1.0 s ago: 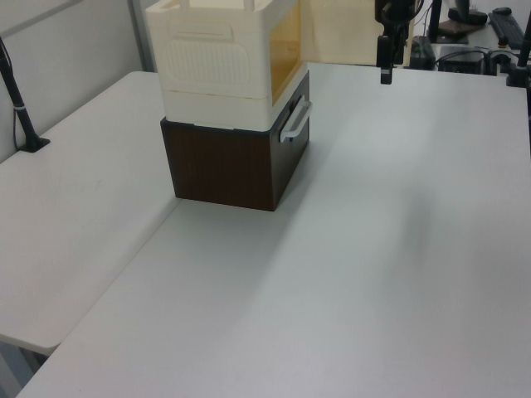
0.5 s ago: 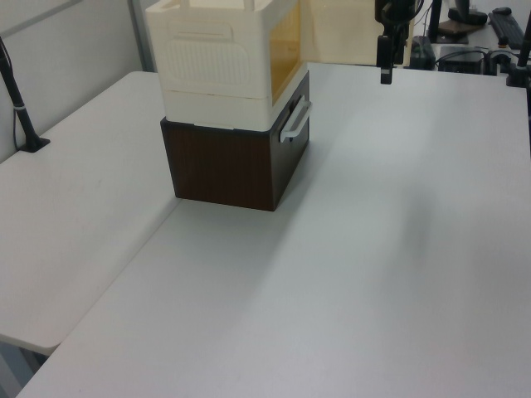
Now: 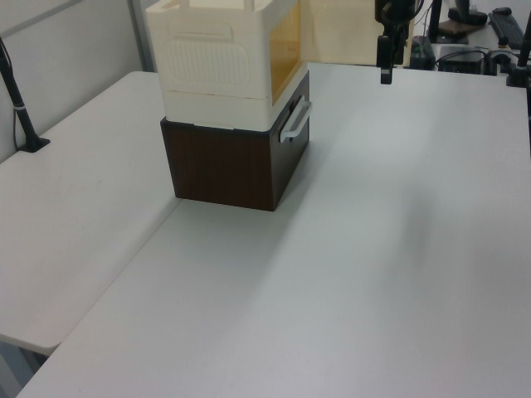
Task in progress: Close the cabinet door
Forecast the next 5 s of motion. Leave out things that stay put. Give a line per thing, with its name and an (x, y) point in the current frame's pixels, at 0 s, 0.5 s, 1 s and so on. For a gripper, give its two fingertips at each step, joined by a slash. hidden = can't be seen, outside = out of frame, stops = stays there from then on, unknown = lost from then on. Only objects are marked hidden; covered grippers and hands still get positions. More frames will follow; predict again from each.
cream cabinet door: (358, 31) (358, 31) (358, 31) (358, 31) (356, 32) (349, 39) (314, 48) (292, 50) (289, 50) stops
gripper: (398, 63)/(387, 82) (395, 72)/(389, 82) (393, 76)/(392, 76) outside outside (391, 3)/(391, 3) (373, 15)/(373, 15) (314, 21)/(314, 21) (299, 21)/(299, 21) (292, 23)/(292, 23) (294, 30)/(294, 30)

